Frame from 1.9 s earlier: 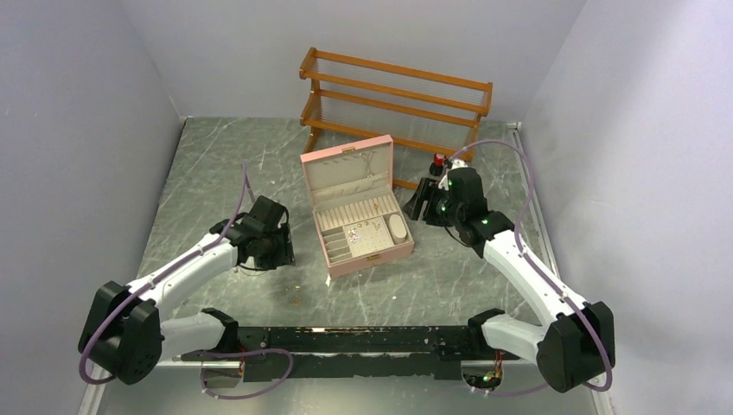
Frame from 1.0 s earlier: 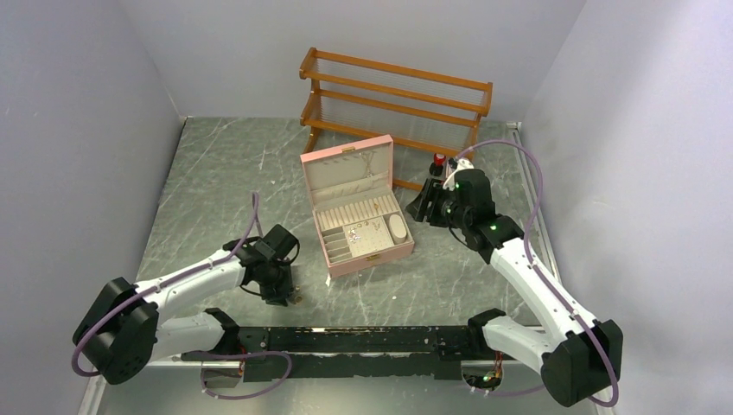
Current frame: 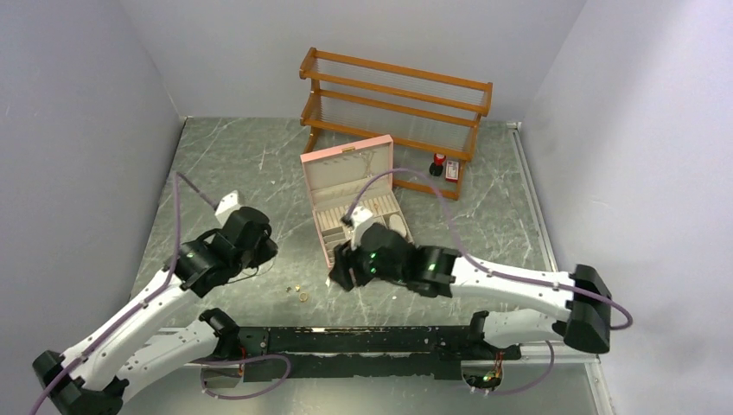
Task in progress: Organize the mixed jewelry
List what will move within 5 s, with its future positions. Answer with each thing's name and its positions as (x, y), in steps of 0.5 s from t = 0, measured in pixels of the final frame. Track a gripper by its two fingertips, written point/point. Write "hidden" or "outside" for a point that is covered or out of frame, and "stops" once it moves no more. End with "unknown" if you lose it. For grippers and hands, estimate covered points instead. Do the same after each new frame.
gold ring: (304, 297) hidden hidden hidden hidden hidden (341, 201) (345, 193) (355, 184) (364, 177) (368, 177)
robot's left gripper: (270, 247)/(276, 245) (227, 223)/(238, 215) (220, 223)/(231, 216) (220, 223)/(232, 215) (222, 223)/(234, 216) (246, 223)/(263, 212) (303, 220)/(318, 211) (331, 208)/(334, 204) (350, 191)/(348, 187) (358, 179)/(354, 176) (369, 181)/(365, 178)
robot's right gripper: (330, 274)/(345, 263) (296, 309)/(306, 298) (295, 305)/(302, 296) (298, 300)/(303, 295) (301, 296)/(301, 295) (308, 250)/(308, 250) (338, 206)/(339, 206) (348, 191)/(348, 191) (358, 179)/(358, 179) (366, 172)/(366, 172) (369, 172)/(369, 172)

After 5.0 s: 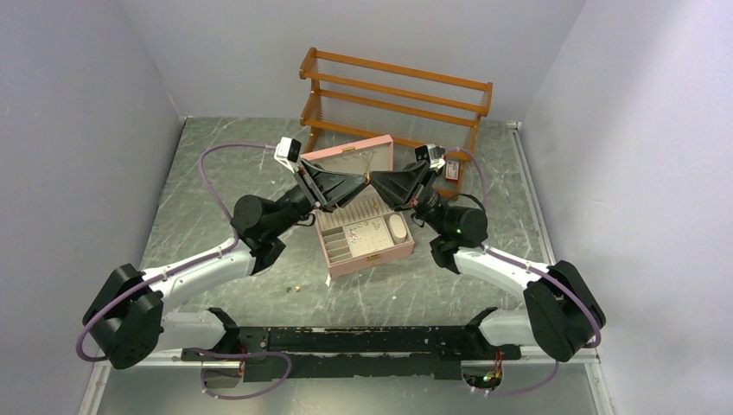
gold ring: (369, 177) (369, 177) (368, 178) (363, 180) (362, 186) (363, 188) (363, 188) (362, 185) (362, 185) (369, 193) hidden
robot's left gripper: (369, 181)/(365, 178) (367, 180)/(365, 178) (365, 180)/(365, 180) (355, 177)/(355, 177) (357, 186)/(357, 186) (358, 186)/(358, 186) (358, 187)/(358, 187) (358, 186)/(358, 185) (359, 185)/(359, 184) (337, 196)/(349, 190) (280, 196)/(305, 189)
robot's right gripper: (370, 172)/(369, 172) (371, 173)/(371, 173) (371, 174)/(371, 174) (382, 179)/(372, 186) (366, 168)/(374, 171) (365, 179)/(371, 180) (366, 179)/(368, 180) (366, 181)/(369, 181) (367, 183)/(368, 183) (374, 190)/(375, 190) (370, 207)/(372, 206)

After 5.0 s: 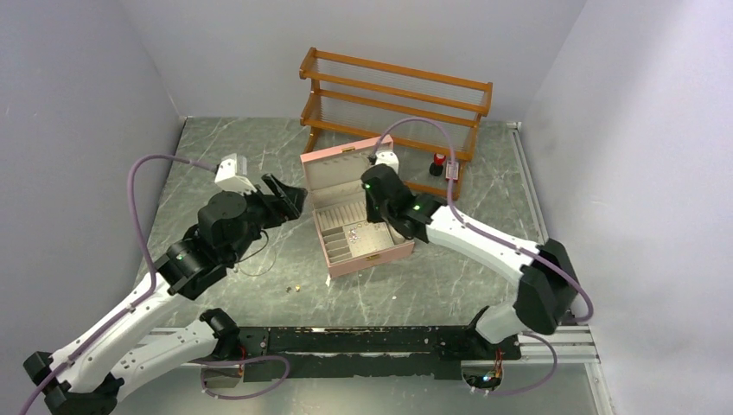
robot's left gripper: (279, 196)/(304, 189) (252, 201)/(282, 193) (248, 201)/(277, 192) (249, 201)/(278, 193) (248, 202)/(277, 193) (247, 203)/(276, 194) (247, 205)/(276, 195) (258, 228)/(287, 217) (286, 273)/(298, 269) (293, 286)/(298, 285) (296, 283)/(300, 282)
robot's right gripper: (370, 207)/(372, 206) (374, 206)/(376, 205) (368, 204)/(369, 203) (367, 205)/(368, 205) (367, 208)/(368, 208) (367, 209)/(368, 209) (361, 204)/(372, 201) (367, 204)/(381, 202) (370, 233)/(383, 231) stops

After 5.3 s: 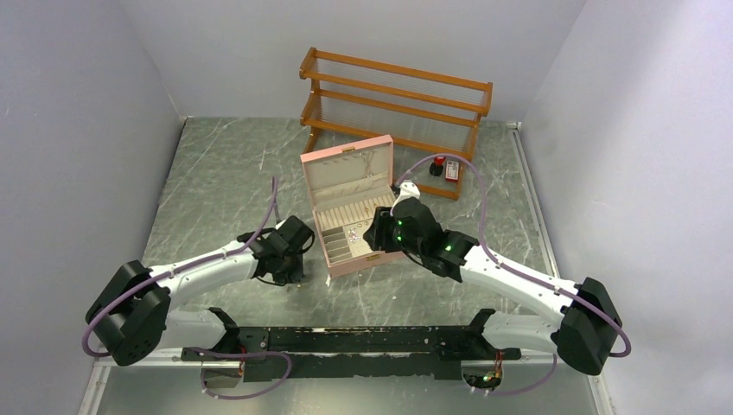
small gold earring: (298, 285) hidden hidden (347, 233) hidden hidden (352, 233) (352, 233) (356, 231) (363, 229) (366, 234)
robot's left gripper: (299, 280)/(299, 280) (303, 273)/(303, 273) (324, 249)/(324, 249) (344, 230)/(344, 229) (349, 226)/(349, 226) (350, 229)/(350, 229) (350, 229)/(350, 229) (350, 229)/(350, 229) (346, 237)/(350, 228) (317, 223)/(335, 214) (297, 210)/(322, 210)
robot's right gripper: (365, 234)/(378, 233) (364, 234)/(378, 232) (349, 235)/(364, 233) (350, 232)/(358, 237) (350, 227)/(355, 233) (351, 226)/(353, 229) (352, 228)/(354, 231) (353, 231)/(354, 232) (354, 235)/(355, 236) (366, 221)/(368, 221) (369, 236)/(371, 236)

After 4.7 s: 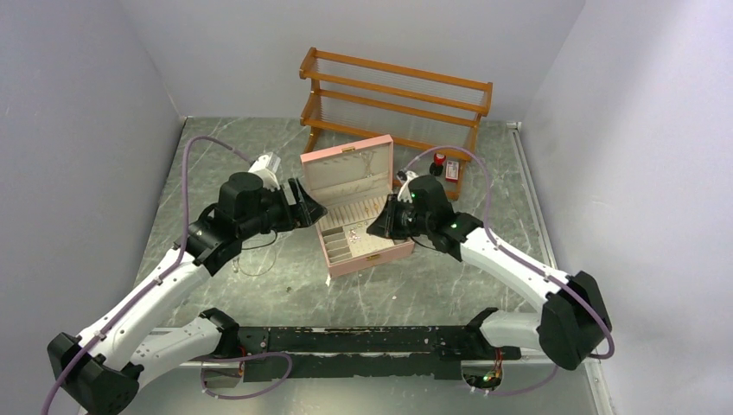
robot's left gripper: (301, 213)/(325, 209) (296, 207)/(321, 208) (297, 205)/(323, 207) (297, 206)/(323, 208) (297, 206)/(323, 208) (292, 218)/(318, 217) (270, 270)/(291, 265) (271, 292)/(288, 287) (283, 287)/(291, 285) (292, 285)/(301, 283) (293, 285)/(299, 284)

